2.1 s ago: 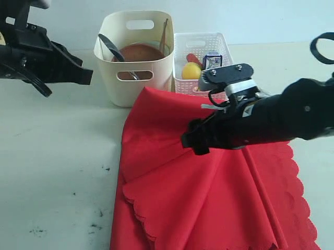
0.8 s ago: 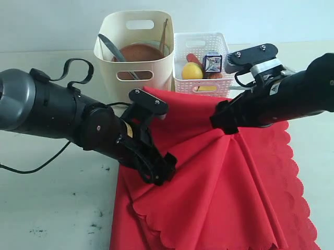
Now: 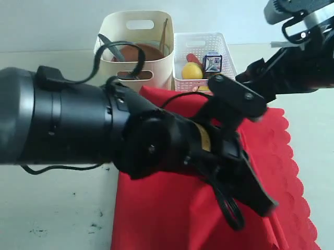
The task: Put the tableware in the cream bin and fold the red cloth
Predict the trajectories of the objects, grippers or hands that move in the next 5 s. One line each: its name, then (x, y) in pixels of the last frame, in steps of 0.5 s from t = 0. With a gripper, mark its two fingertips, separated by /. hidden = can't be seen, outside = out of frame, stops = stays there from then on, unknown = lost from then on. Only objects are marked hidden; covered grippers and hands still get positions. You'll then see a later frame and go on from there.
red cloth: (210, 183) (219, 182) (218, 183) (218, 183) (221, 182) (227, 182) (232, 184) (245, 184) (266, 183) (279, 182) (287, 176)
robot's left gripper: (262, 175)/(264, 177) (327, 195)/(328, 197) (303, 177)/outside (166, 126)/(166, 126) (134, 124)/(135, 125) (135, 124)/(135, 124) (135, 124)/(135, 124) (134, 124)/(135, 125) (134, 125)/(134, 125) (134, 125)/(134, 125) (121, 129)/(121, 129)
robot's right gripper: (235, 83)/(274, 66) (259, 73)/(304, 60) (258, 75)/(302, 63) (235, 110)/(268, 103) (250, 118)/(250, 117) (296, 101)/(296, 101) (273, 101)/(302, 99) (256, 154)/(263, 152) (329, 126)/outside (248, 152)/(253, 151) (267, 166)/(271, 165)

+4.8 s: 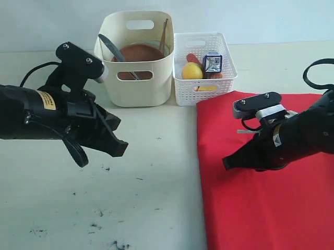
red cloth: (279, 182) (299, 168) (304, 145) (292, 123) (290, 118) (289, 113) (288, 102) (286, 95) stops
robot's left gripper: (130, 125)/(131, 126) (120, 129)/(120, 130) (120, 129)/(120, 129) (119, 130)/(119, 131) (119, 130)/(119, 130) (119, 127)/(120, 127) (119, 132)/(119, 132) (119, 130)/(119, 130) (62, 109)/(62, 109) outside (1, 139)/(1, 139)
robot's right gripper: (248, 168)/(253, 166) (316, 158)/(316, 158) (280, 115)/(280, 115) (310, 85)/(310, 85) (303, 79)/(303, 79) (315, 50)/(316, 50) (310, 92)/(310, 92) (305, 76)/(305, 76) (305, 36)/(306, 36) outside outside

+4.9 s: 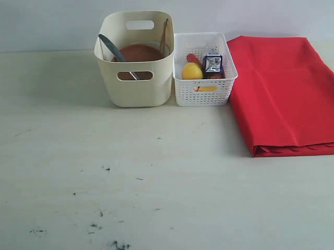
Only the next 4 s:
robot's left gripper: (1, 139)/(1, 139) (1, 139)/(1, 139) (1, 139)/(1, 139) (1, 139)/(2, 140) (1, 139)/(2, 140) (1, 139)/(1, 139) outside outside outside

